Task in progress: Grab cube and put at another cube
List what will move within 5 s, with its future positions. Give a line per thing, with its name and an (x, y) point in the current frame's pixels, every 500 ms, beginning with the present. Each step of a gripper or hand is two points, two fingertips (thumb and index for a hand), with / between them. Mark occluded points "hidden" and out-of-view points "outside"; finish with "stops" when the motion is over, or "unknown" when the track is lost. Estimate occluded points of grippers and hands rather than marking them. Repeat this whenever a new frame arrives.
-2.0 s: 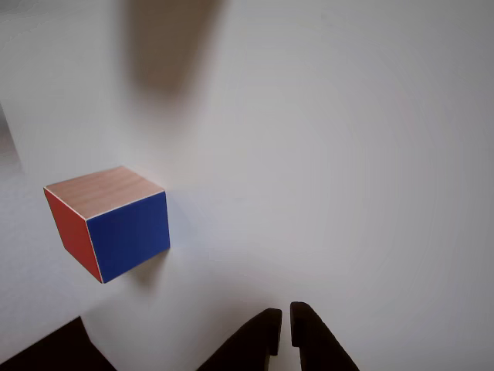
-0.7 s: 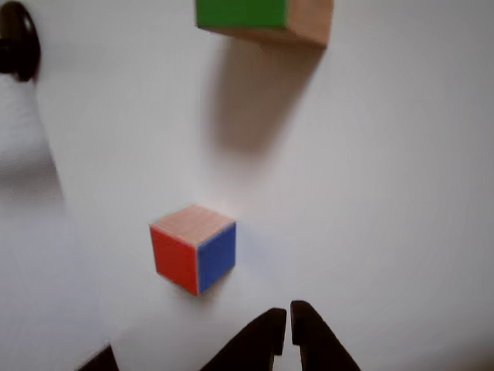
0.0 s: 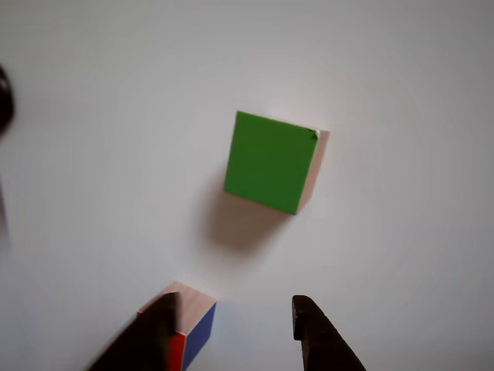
wooden cube with green face: (276, 163) (209, 214) (197, 250) (179, 285) (182, 315) (198, 326) (212, 323) stops
robot gripper: (174, 294)/(299, 296) (93, 307)/(299, 298) (2, 335)/(299, 298) (56, 317)/(299, 298) (82, 310)/(299, 298) (110, 305)/(299, 298) (127, 303)/(299, 298) stops

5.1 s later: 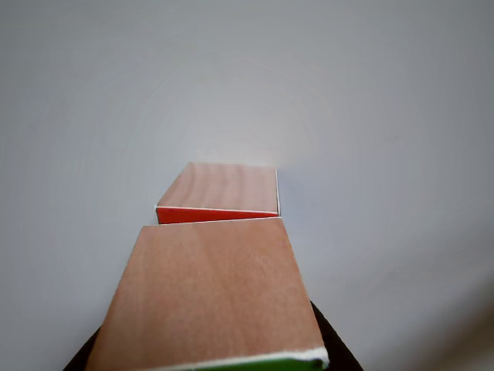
wooden cube with green face: (212, 323) (198, 305) (212, 266) (201, 240) (40, 305) (38, 303) (38, 303) (35, 300) (93, 146) (139, 23) (139, 23)
robot gripper: (127, 303)/(299, 298) (100, 305)/(299, 298) (190, 306)/(298, 300) (269, 307)/(297, 302) (280, 311)/(297, 303) stops
human hand: outside outside outside outside outside outside outside (68, 358)/(48, 241) (97, 251)/(43, 182) (120, 166)/(39, 134) outside

